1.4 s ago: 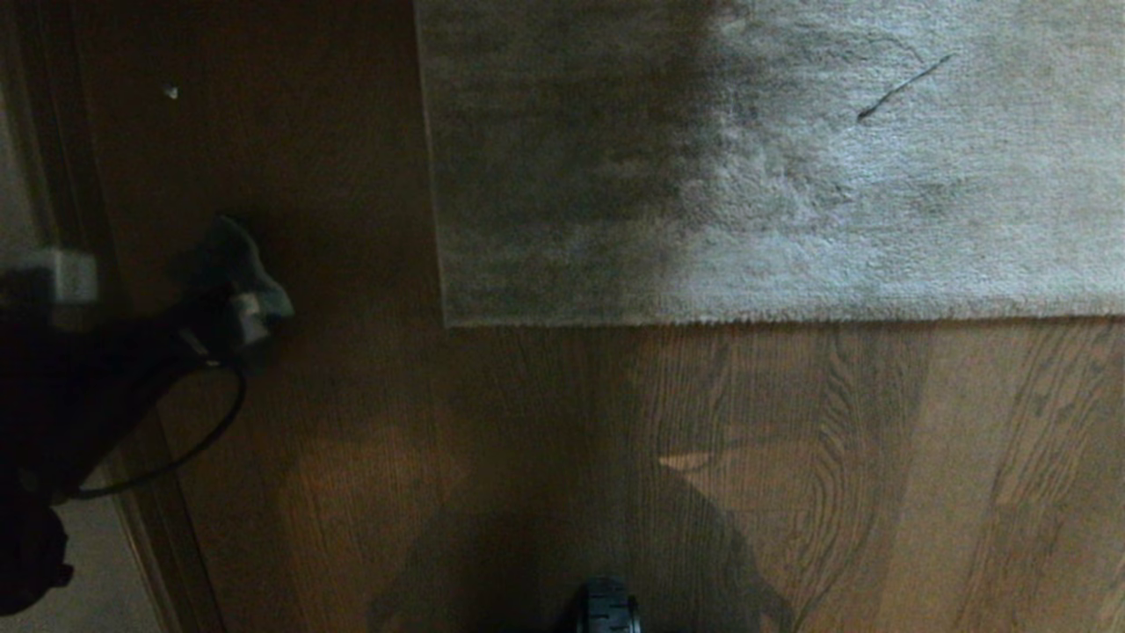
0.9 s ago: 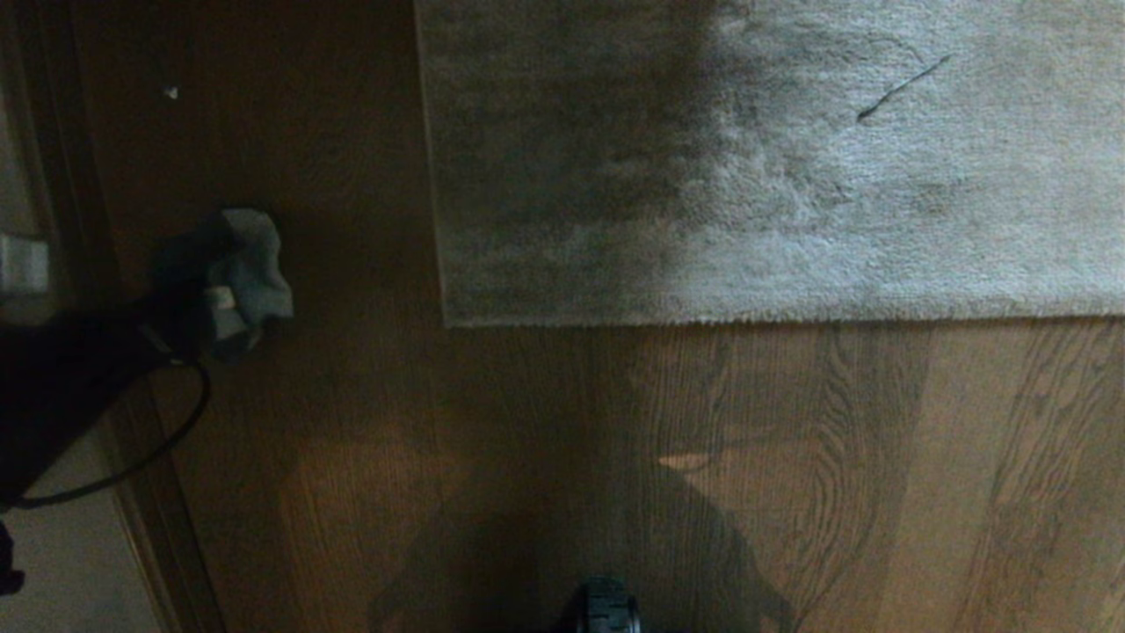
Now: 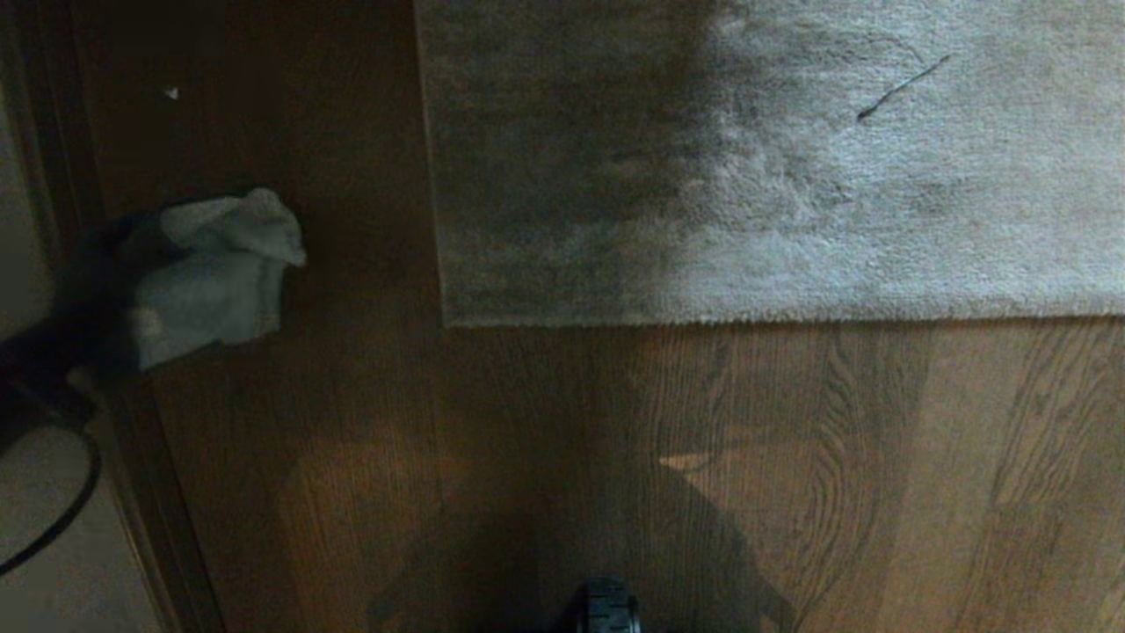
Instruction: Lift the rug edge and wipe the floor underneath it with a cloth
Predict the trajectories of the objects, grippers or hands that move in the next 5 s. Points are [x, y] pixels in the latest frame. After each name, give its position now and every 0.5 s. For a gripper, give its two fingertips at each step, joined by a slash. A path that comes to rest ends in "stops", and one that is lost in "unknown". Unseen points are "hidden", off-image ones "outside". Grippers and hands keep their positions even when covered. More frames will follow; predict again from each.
grey-green cloth: [190, 281] [184, 347] [177, 413] [171, 481] [169, 540] stops
robot's left gripper: [129, 296]/[132, 296] [65, 301]/[69, 301] [73, 385]/[76, 385] [74, 524]/[77, 524] outside outside stops

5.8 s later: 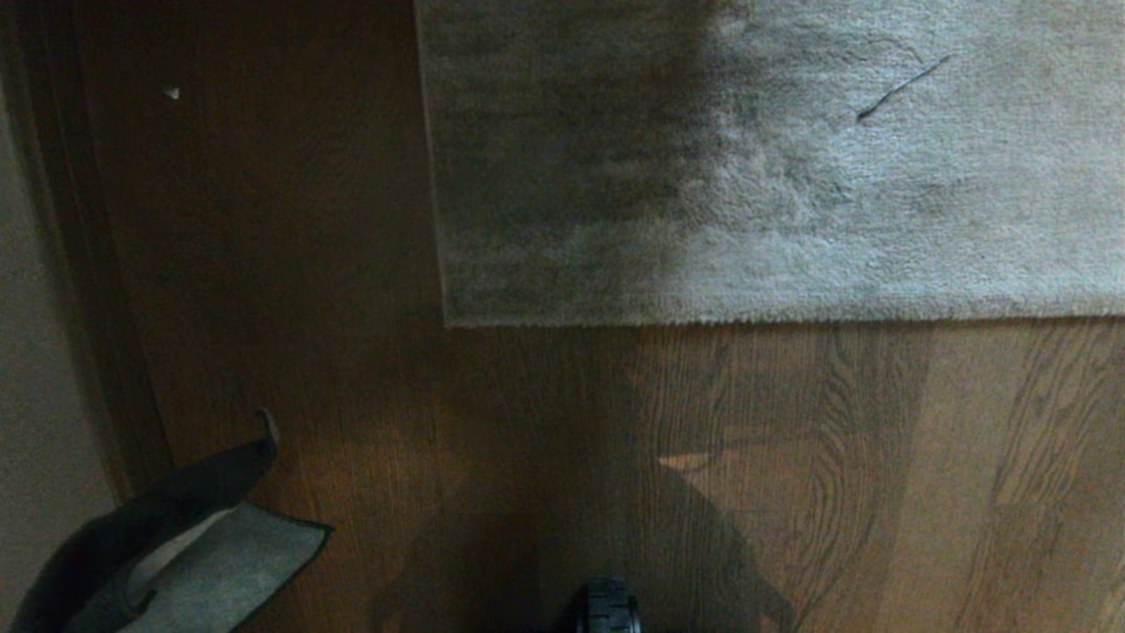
robot's right gripper: outside [1096, 492]/[1098, 490] [876, 415]/[877, 414] [707, 408]/[708, 408] [675, 426]/[717, 436] [653, 389]/[723, 402] [611, 366]/[692, 371] [585, 384]/[668, 387] [573, 400]/[655, 402] [577, 367]/[655, 376] [579, 316]/[655, 331]

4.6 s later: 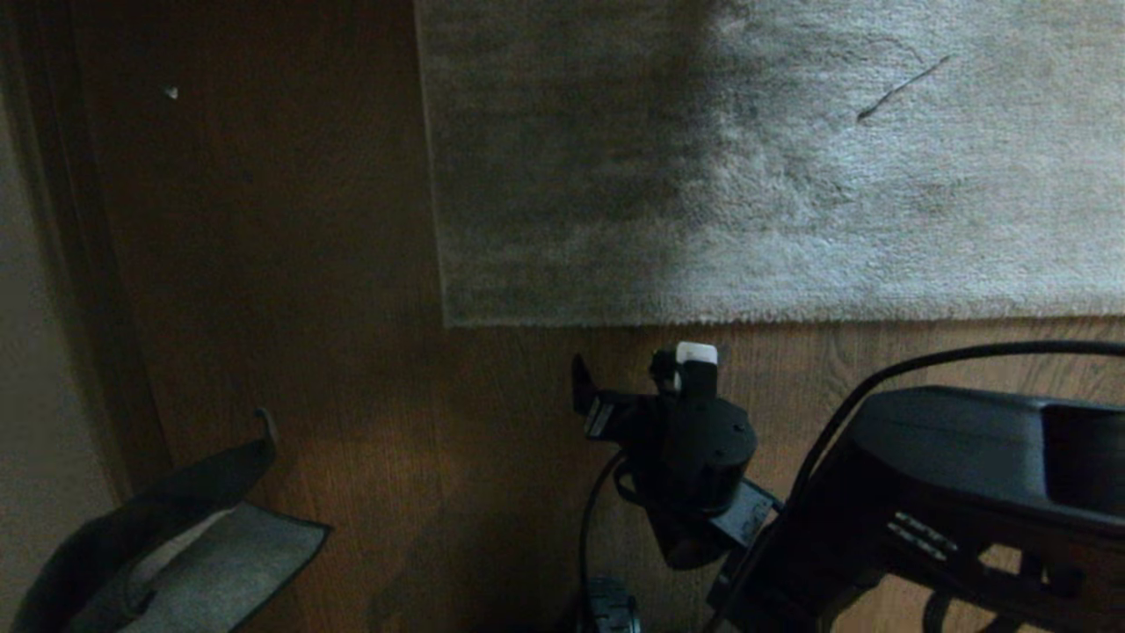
robot's right gripper: [579, 356]/[655, 367] [580, 309]/[656, 324] [568, 313]/[645, 327] [552, 322]/[627, 336] [543, 321]/[616, 337] [549, 324]/[620, 340] [555, 318]/[625, 335] [566, 303]/[634, 322] [586, 283]/[652, 304] [591, 263]/[658, 287] [586, 253]/[661, 276]

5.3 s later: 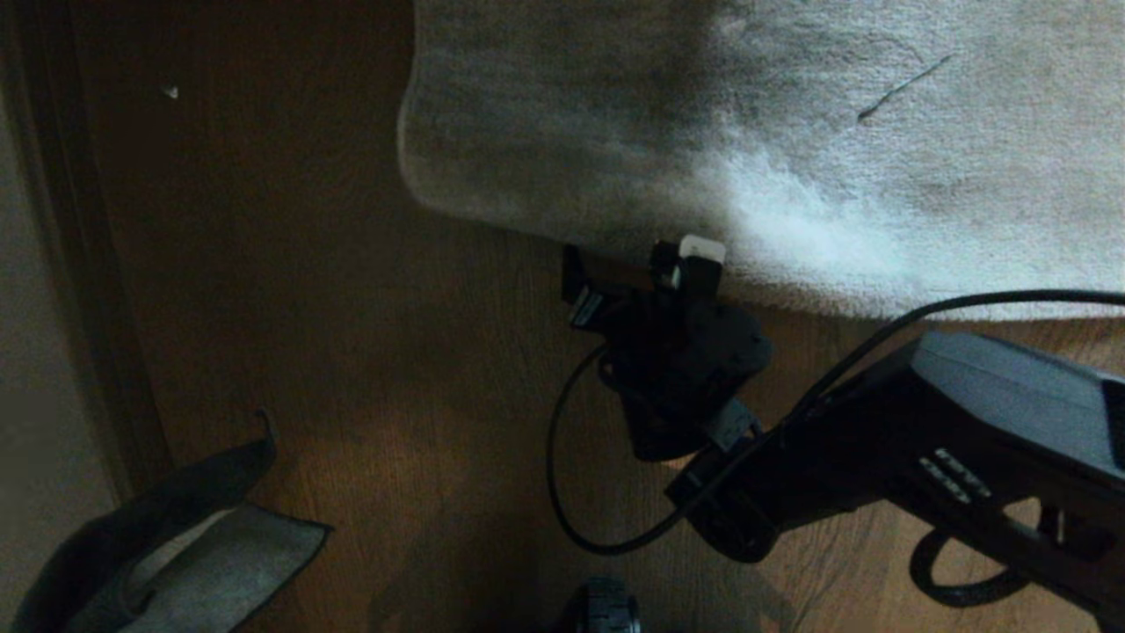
grey rug: [786, 139] [784, 137] [780, 147] [775, 154] [773, 157] [773, 158] [773, 158] [773, 156] [777, 155] [806, 146] [835, 137]
robot's right gripper: [577, 234]/[659, 257] [536, 223]/[630, 247] [517, 230]/[616, 256] [526, 238]/[610, 275] [546, 244]/[607, 294] [555, 231]/[603, 286] [556, 248]/[590, 285] [569, 271]/[574, 277] [573, 264]/[578, 270] [631, 227]/[634, 234] [726, 182]/[727, 191]

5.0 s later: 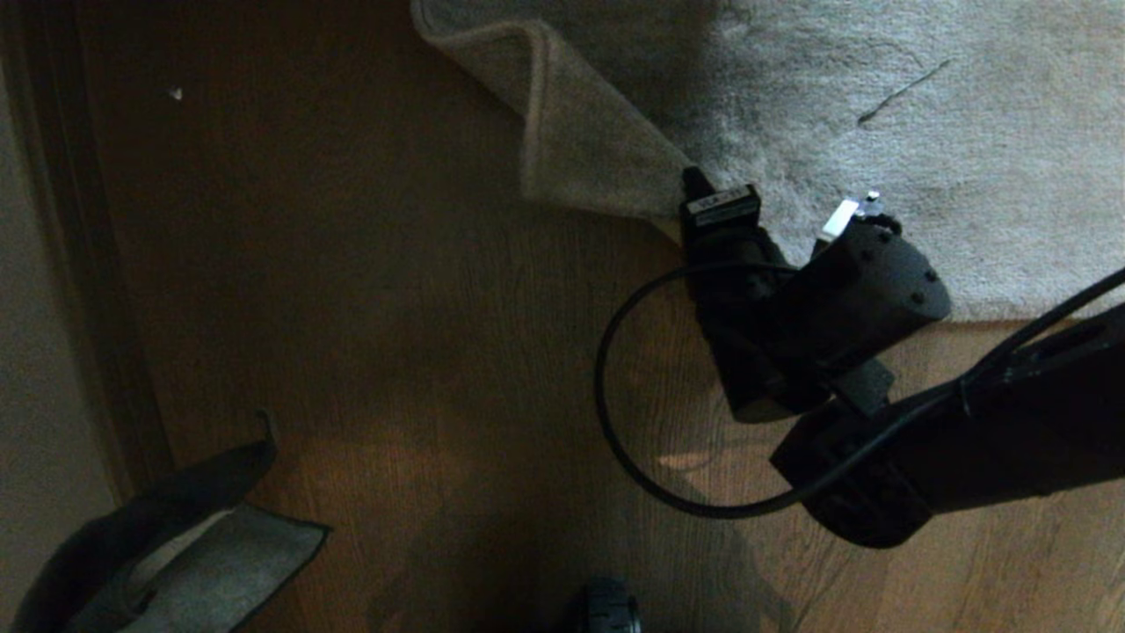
grey rug: [835, 137] [855, 133] [865, 130] [869, 129] [873, 127] [875, 125] [877, 123] [874, 123] [870, 121] stops
grey-green cloth: [171, 547] [171, 547] [171, 547] [171, 547] [171, 547] [171, 547] [171, 547] [171, 547] [170, 546] [163, 540] [155, 522]
robot's left gripper: outside outside outside outside outside outside outside outside outside outside [38, 619]/[42, 620]
robot's right gripper: [726, 182]/[727, 191] [765, 131]/[764, 142] [778, 89]/[777, 101] [787, 68]/[785, 80] [792, 38]/[790, 51] [795, 2]/[792, 16] outside/[798, 1] outside outside outside outside

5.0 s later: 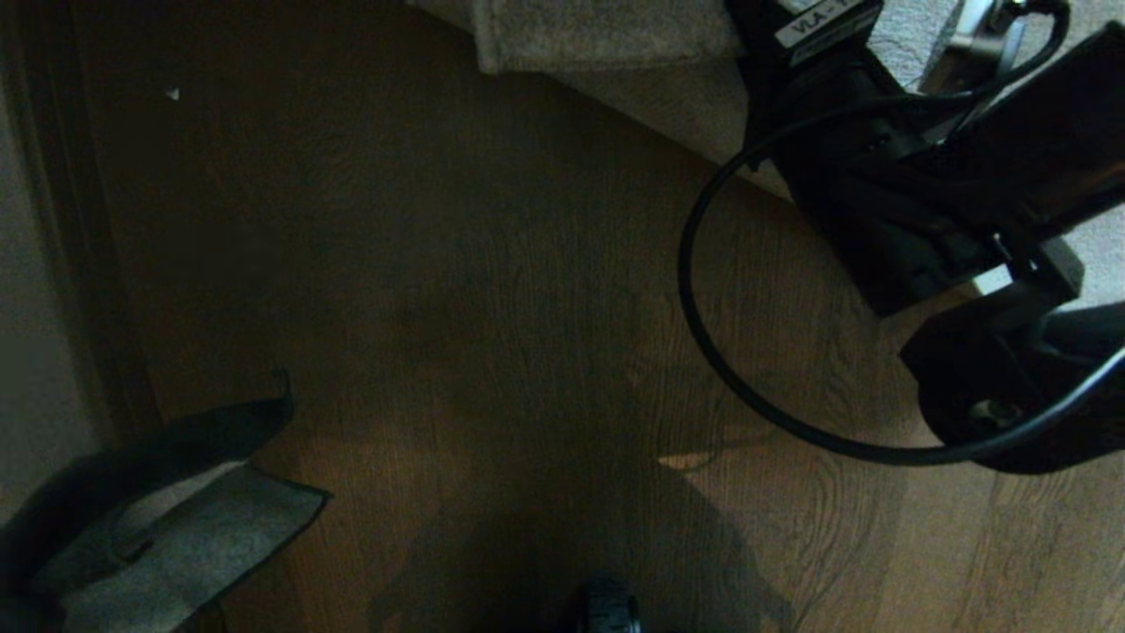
grey-green cloth: [155, 522] [206, 457] [352, 454] [530, 398] [608, 384] [659, 379] [680, 372] [676, 358] [667, 349] [657, 343] [652, 336]
robot's left gripper: [38, 619]/[42, 620] [144, 487]/[147, 488] [314, 478]/[316, 480] [531, 443]/[534, 445] [665, 457]/[669, 459] [706, 464]/[710, 466] [715, 437]/[718, 439] [721, 401]/[724, 402] [692, 369]/[694, 369] [666, 339]/[669, 339] [647, 320]/[649, 320]
robot's right gripper: outside outside outside outside outside/[721, 8] [731, 1]/[732, 12] outside/[749, 6] outside/[763, 5] [758, 3]/[758, 14] [750, 13]/[751, 24] [747, 18]/[748, 28]

